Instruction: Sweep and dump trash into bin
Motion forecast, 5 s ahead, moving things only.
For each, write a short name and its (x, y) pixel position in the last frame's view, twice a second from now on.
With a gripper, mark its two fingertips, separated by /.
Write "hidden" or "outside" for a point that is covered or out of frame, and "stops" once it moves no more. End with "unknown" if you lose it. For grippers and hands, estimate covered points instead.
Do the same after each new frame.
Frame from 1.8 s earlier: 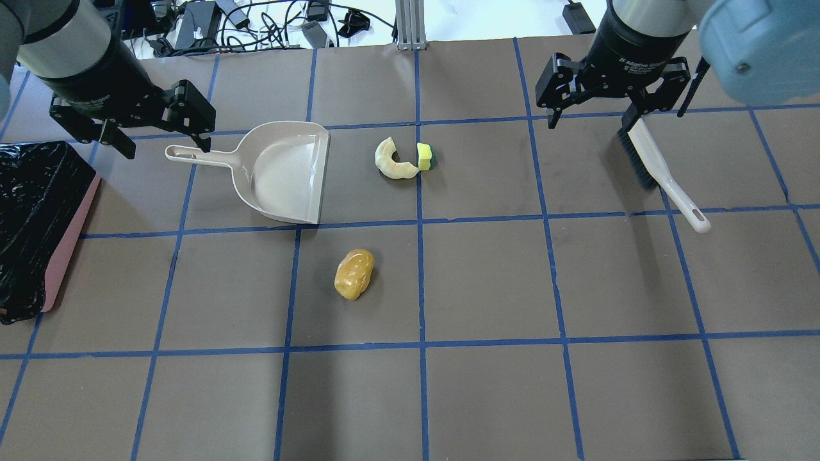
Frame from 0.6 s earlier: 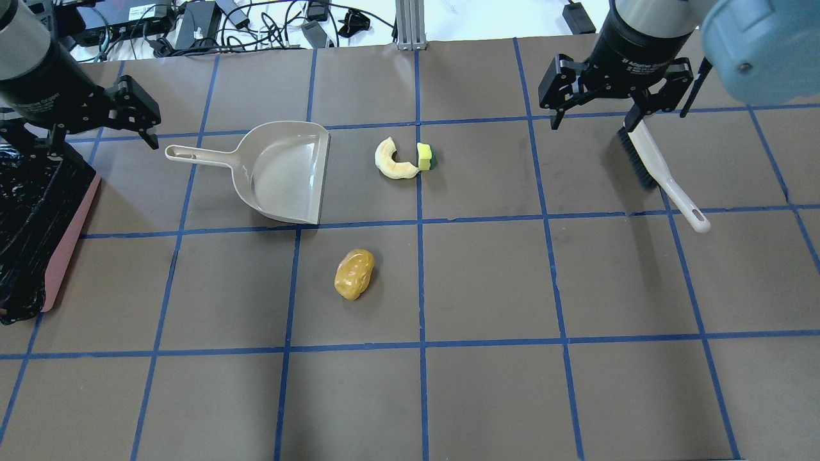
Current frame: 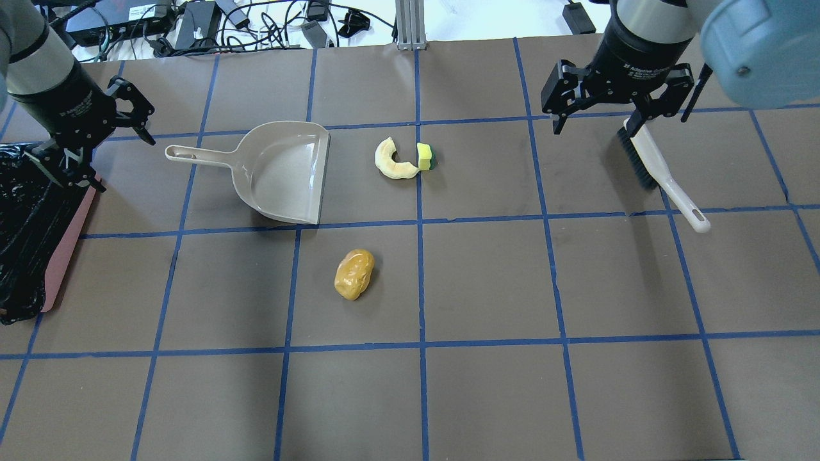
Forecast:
beige dustpan: (269, 170) (269, 170) (269, 170) (269, 170) (269, 170) (269, 170) (271, 159) (286, 138) (304, 153) (312, 154) (318, 156)
robot's left gripper: (104, 187)/(149, 144) (140, 164)/(151, 117) (162, 155)/(163, 114) (177, 163)/(183, 126) (182, 170)/(189, 135) (184, 169)/(190, 141) (184, 156)/(187, 142) (197, 134)/(199, 120) (219, 145)/(220, 132) (225, 148)/(227, 135) (233, 148)/(234, 135)
robot's right gripper: (558, 129)/(625, 132) (562, 133)/(629, 136) (601, 137)/(663, 136) (657, 143)/(715, 139) (656, 157)/(708, 149) (660, 180)/(707, 168) (665, 204)/(712, 190) (667, 218)/(710, 204) (668, 222)/(707, 208) (672, 222)/(701, 212) (680, 218)/(694, 213)

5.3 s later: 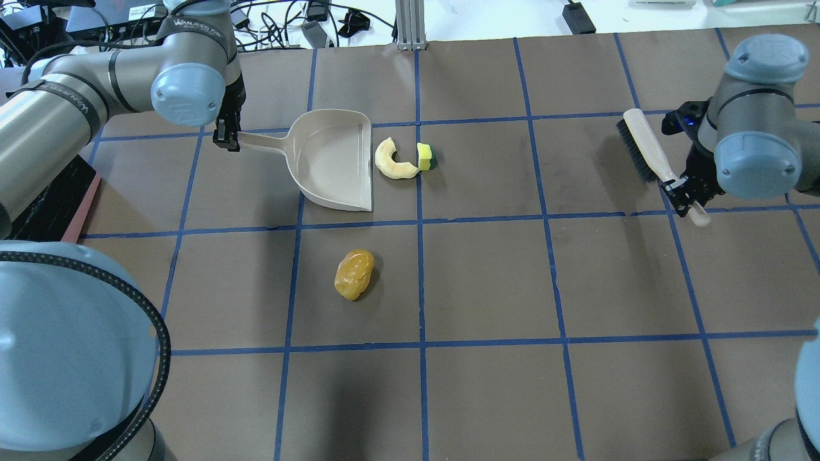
beige dustpan: (320, 158) (321, 159) (328, 159) (330, 160) (337, 160) (344, 160) (353, 161) (365, 165) (370, 169) (374, 171) (366, 163)
white hand brush with black bristles: (657, 161) (632, 148) (577, 155) (525, 176) (487, 179) (450, 181) (412, 186) (390, 192) (407, 184) (434, 173) (471, 158)
pale curved bread piece: (393, 161) (393, 161) (393, 161) (396, 161) (401, 161) (407, 161) (388, 154) (376, 156) (377, 155) (381, 154) (370, 146)
yellow and green sponge: (427, 156) (427, 156) (427, 156) (427, 156) hidden hidden hidden hidden hidden (405, 164) (393, 155)
robot's left gripper: (235, 152)/(237, 138) (237, 153)/(238, 139) (244, 153)/(246, 139) (246, 154)/(248, 140) (250, 154)/(252, 140) (259, 154)/(261, 140) (269, 153)/(270, 139) (288, 158)/(291, 144) (306, 167)/(310, 153) (302, 166)/(306, 152) (288, 155)/(291, 141)
robot's right gripper: (680, 212)/(694, 208) (644, 199)/(658, 197) (581, 205)/(596, 204) (519, 224)/(534, 223) (470, 241)/(484, 241) (445, 232)/(459, 232) (407, 233)/(421, 234) (385, 239)/(398, 241) (391, 237)/(405, 238) (426, 225)/(441, 226) (462, 210)/(477, 211)

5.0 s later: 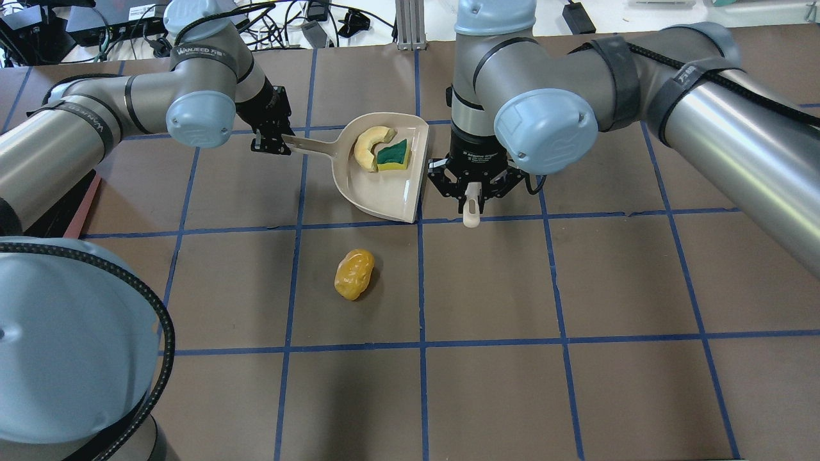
beige dustpan: (366, 163) (337, 155) (290, 163) (260, 201) (261, 241) (268, 262) (285, 262) (303, 259) (326, 257) (339, 255) (325, 250)
white hand brush with black bristles: (470, 158) (490, 172) (483, 229) (449, 283) (428, 309) (413, 316) (390, 313) (363, 304) (345, 298) (351, 293) (372, 284)
pale curved bread piece: (370, 146) (339, 140) (293, 146) (264, 184) (263, 221) (268, 242) (288, 242) (305, 239) hidden hidden hidden
yellow and green sponge: (393, 155) (364, 148) (319, 155) (290, 193) (290, 230) (295, 251) (312, 251) hidden hidden (351, 230) hidden
orange-yellow potato-like lump: (354, 274) (354, 274) (354, 274) (354, 274) (354, 274) (354, 274) hidden hidden hidden hidden (323, 275)
robot's left gripper: (288, 155)/(292, 141) (254, 150)/(258, 135) (190, 149)/(194, 133) (160, 195)/(166, 179) (168, 239)/(172, 222) (169, 264)/(173, 247) (192, 265)/(195, 248) (214, 261)/(216, 244) (240, 257)/(243, 240) (254, 252)/(259, 236) (245, 238)/(250, 222)
robot's right gripper: (461, 210)/(477, 211) (482, 223)/(499, 223) (482, 282)/(498, 282) (441, 333)/(458, 333) (426, 359)/(442, 359) (412, 366)/(428, 367) (385, 367)/(400, 368) (350, 360)/(365, 361) (330, 355)/(346, 356) (337, 350)/(353, 351) (365, 344)/(381, 345)

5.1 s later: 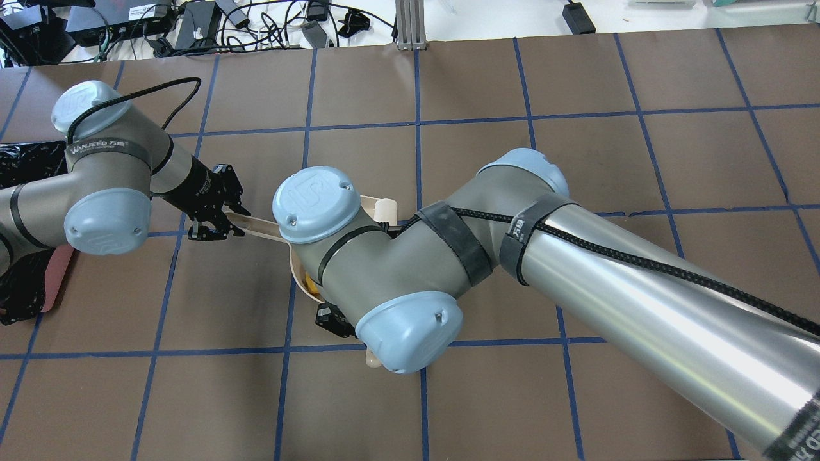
beige dustpan: (320, 248) (322, 228) (324, 208) (287, 169) (239, 128) (179, 109) (129, 103) (76, 124) (32, 151) (10, 167) (3, 173)
white hand brush with black bristles: (378, 282) (447, 234) (515, 187) (571, 159) (618, 139) (637, 146) (653, 162) stops
pale curved bread piece: hidden hidden (322, 187) (284, 155) (235, 117) (173, 97) (126, 92) (74, 114) (27, 138) (3, 149) hidden
yellow and green sponge: hidden hidden (338, 190) (302, 155) (254, 113) (194, 91) (145, 83) (94, 107) (45, 134) (17, 147) hidden
orange-yellow potato-like lump: (323, 275) (324, 256) (325, 236) (293, 198) (250, 157) (193, 136) (145, 130) (91, 153) (40, 180) (12, 193) hidden
robot's left gripper: (243, 236)/(248, 220) (241, 223)/(247, 207) (237, 205)/(241, 188) (194, 166)/(197, 148) (134, 138)/(134, 120) (66, 124)/(65, 106) (7, 120)/(6, 102) outside outside outside outside
robot's right gripper: (371, 341)/(388, 341) (424, 299)/(440, 299) (502, 241)/(518, 241) (581, 210)/(597, 208) (626, 192)/(641, 191) (648, 197)/(662, 195) (665, 212)/(680, 210) (667, 216)/(681, 214) (665, 214)/(682, 212) (656, 206)/(693, 201) (650, 205)/(700, 198)

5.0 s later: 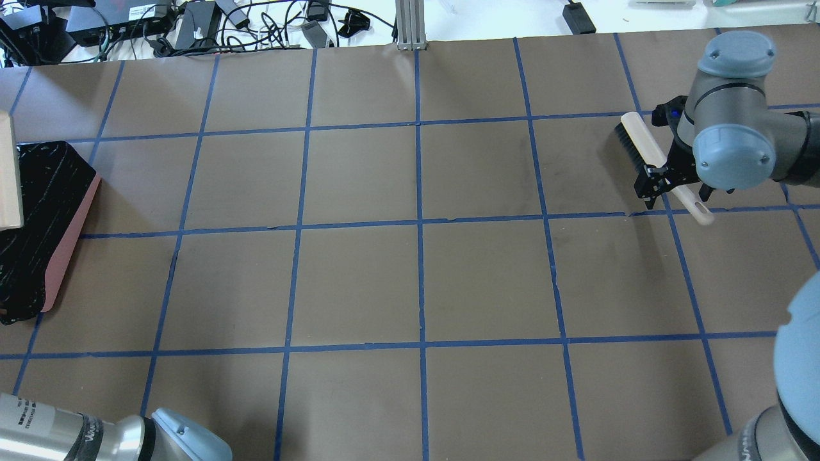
beige dustpan: (3, 173) hidden hidden hidden hidden hidden hidden (28, 69) (96, 54) (169, 85) (212, 120)
robot's left gripper: outside outside outside outside outside outside outside outside outside (63, 71)/(63, 53) (130, 116)/(133, 100)
robot's right gripper: (650, 205)/(700, 198) (650, 205)/(701, 198) (658, 192)/(711, 184) (663, 171)/(719, 164) (669, 156)/(727, 150) (667, 154)/(726, 149) (665, 147)/(727, 145) (603, 140)/(668, 138) (567, 144)/(631, 142) (558, 137)/(622, 138) (561, 120)/(626, 122)

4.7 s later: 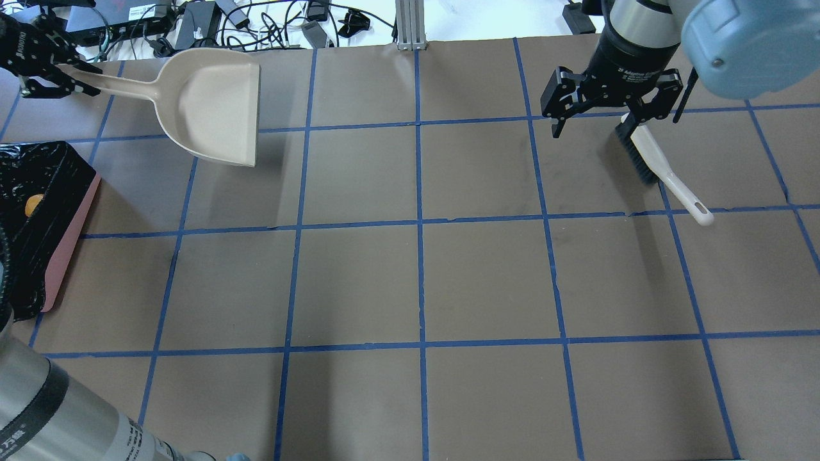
beige dustpan: (197, 104) (224, 131) (250, 159) (259, 168) stops
robot's left gripper: (96, 92)/(97, 75) (147, 131)/(151, 116) (171, 153)/(175, 140) (180, 168)/(184, 154) (176, 165)/(180, 151) (182, 166)/(185, 151) (184, 163)/(186, 149) (174, 162)/(179, 137) (131, 149)/(141, 106) (82, 113)/(105, 67) (63, 86)/(111, 51)
robot's right gripper: (556, 133)/(620, 135) (561, 117)/(626, 119) (540, 125)/(606, 129) (535, 128)/(601, 130) (551, 121)/(618, 123) (562, 119)/(627, 121) stops

